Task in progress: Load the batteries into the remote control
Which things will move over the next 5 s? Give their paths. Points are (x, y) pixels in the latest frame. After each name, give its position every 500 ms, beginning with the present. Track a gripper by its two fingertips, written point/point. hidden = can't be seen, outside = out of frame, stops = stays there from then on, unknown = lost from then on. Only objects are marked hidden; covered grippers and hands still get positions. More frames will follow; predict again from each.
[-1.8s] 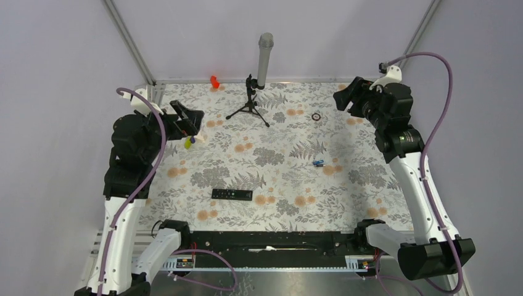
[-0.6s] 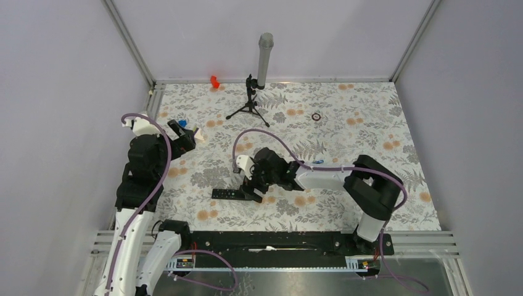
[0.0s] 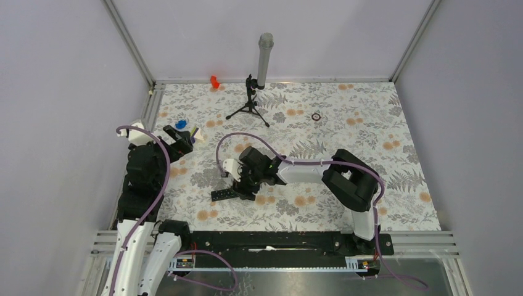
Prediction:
black remote control: (231, 193) (233, 188) (236, 181) (233, 179) (228, 180) (225, 180) (222, 179) (220, 182) (225, 165) (229, 148) (222, 139)
robot's left gripper: (165, 142)/(187, 131) (161, 144)/(184, 133) (176, 162)/(194, 147) (211, 182)/(222, 169) (218, 178)/(223, 172) (220, 176)/(222, 174) (217, 175)/(219, 172) (218, 177)/(219, 175) (211, 173)/(222, 155) (210, 149)/(222, 139) (220, 144)/(228, 140)
robot's right gripper: (242, 199)/(244, 184) (239, 196)/(240, 186) (242, 185)/(246, 177) (239, 184)/(245, 178) (231, 187)/(236, 182) (228, 186)/(239, 176) (225, 196)/(233, 181) (229, 190)/(232, 183) (229, 182)/(230, 180) (232, 161)/(233, 160) (225, 150)/(226, 150)

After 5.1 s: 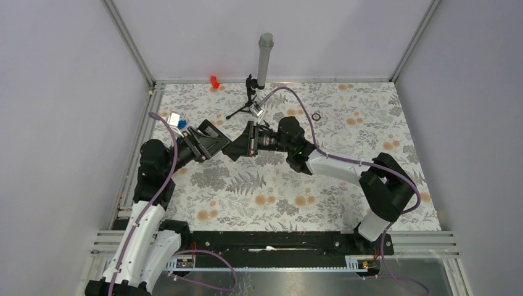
robot's left gripper: (223, 142)/(228, 139) (225, 135)/(226, 134) (225, 131)/(225, 130) (224, 130)/(225, 129) (225, 128)/(226, 127) (225, 129)/(226, 128) (221, 131)/(222, 130) (219, 130)/(220, 129) (216, 133)/(218, 132) stops
robot's right gripper: (223, 151)/(223, 151) (224, 148)/(224, 148) (226, 146)/(225, 148) (225, 141)/(225, 145) (228, 143)/(228, 144) (228, 143)/(228, 145) (230, 143)/(234, 150) (234, 146)/(235, 149) (234, 147)/(235, 150) (233, 144)/(234, 146) (233, 142)/(233, 143)

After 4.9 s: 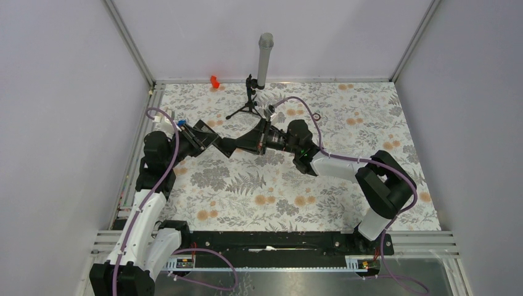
black battery cover: (229, 146) (252, 157) (264, 165) (268, 168) stops
robot's left gripper: (215, 135)/(217, 134) (205, 138)/(207, 137) (209, 138)/(211, 137) (208, 137)/(210, 136) (212, 134)/(213, 133) (215, 134)/(216, 133) (215, 134)/(217, 134) (215, 135)/(216, 134) (223, 139)/(224, 139) stops
robot's right gripper: (233, 142)/(233, 143) (253, 150)/(254, 151) (263, 165)/(266, 166) (278, 151)/(292, 155) (316, 152)/(329, 156) (318, 158)/(327, 161) (318, 162)/(324, 165) (313, 164)/(321, 167) (306, 152)/(319, 152) (298, 164)/(307, 158) (304, 171)/(313, 164)

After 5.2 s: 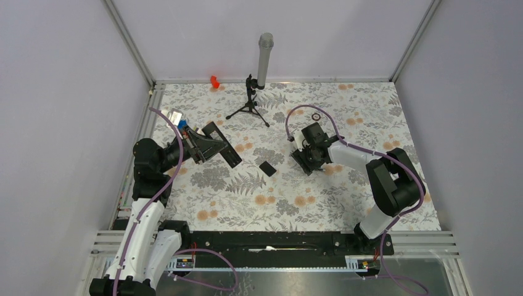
blue battery: hidden hidden (320, 165) (319, 165) (319, 166) (312, 162) (281, 150) (255, 145) (243, 155) stops
robot's left gripper: (226, 141)/(227, 142) (226, 142)/(227, 142) (225, 142)/(226, 143) (225, 144)/(227, 145) (225, 145)/(226, 145) (225, 144)/(226, 145) (230, 140)/(230, 140) (232, 137)/(233, 136) stops
robot's right gripper: (305, 171)/(314, 163) (312, 166)/(316, 162) (310, 161)/(320, 155) (313, 166)/(321, 161) (314, 164)/(319, 161) (316, 159)/(317, 158) (289, 126)/(290, 125) (250, 139)/(251, 138) (238, 146)/(239, 145) stops

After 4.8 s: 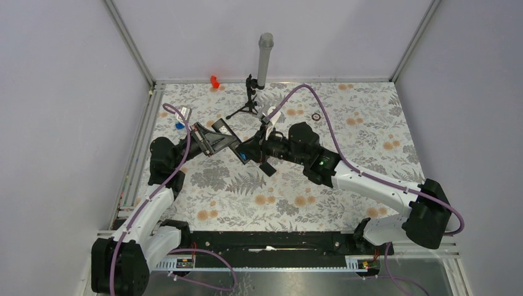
blue battery: (243, 155) hidden hidden hidden (239, 146) (239, 146) (239, 146) (240, 145) (240, 145) (238, 145) (234, 148)
robot's left gripper: (236, 137)/(236, 136) (235, 137)/(235, 136) (235, 137)/(235, 136) (234, 134)/(234, 134) (231, 129)/(231, 129) (231, 128)/(231, 128) (231, 128)/(231, 128) (230, 128)/(231, 127) (230, 127)/(231, 127) (230, 127)/(230, 127) (226, 134)/(227, 133)
robot's right gripper: (237, 148)/(238, 146) (235, 150)/(238, 147) (232, 149)/(242, 138) (243, 131)/(260, 130) (236, 135)/(247, 142) (231, 138)/(239, 146) (230, 138)/(236, 145) (230, 138)/(234, 143) (231, 139)/(234, 143) (235, 139)/(242, 145) (272, 130)/(292, 126)

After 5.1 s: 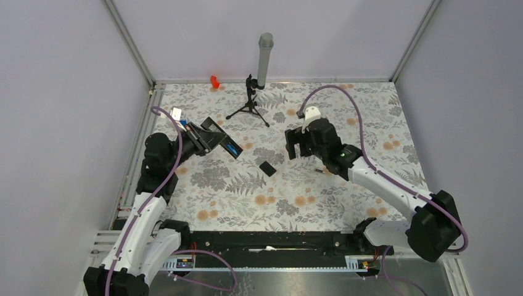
black remote control: (221, 138) (221, 139) (220, 137) (219, 136) (218, 135) (218, 136) (228, 143) (239, 150) stops
blue battery: (232, 150) (231, 151) (229, 150) (229, 148) (229, 148) (229, 149) (237, 154) (248, 161) (249, 161) hidden hidden
blue battery: (319, 171) (319, 171) (319, 171) hidden hidden (311, 168) (281, 155) (255, 150) hidden hidden hidden
robot's left gripper: (224, 134)/(225, 133) (223, 136)/(225, 135) (222, 134)/(224, 133) (221, 132)/(222, 131) (220, 131)/(221, 131) (220, 131)/(221, 131) (228, 140)/(229, 139) (243, 147)/(243, 146) stops
robot's right gripper: (287, 146)/(308, 138) (308, 166)/(323, 155) (314, 171)/(324, 163) (314, 175)/(319, 172) (313, 178)/(319, 173) (315, 172)/(316, 172) (283, 150)/(284, 150) (256, 162)/(256, 161) (255, 163)/(257, 161) (252, 164)/(257, 159) (244, 155)/(261, 141)

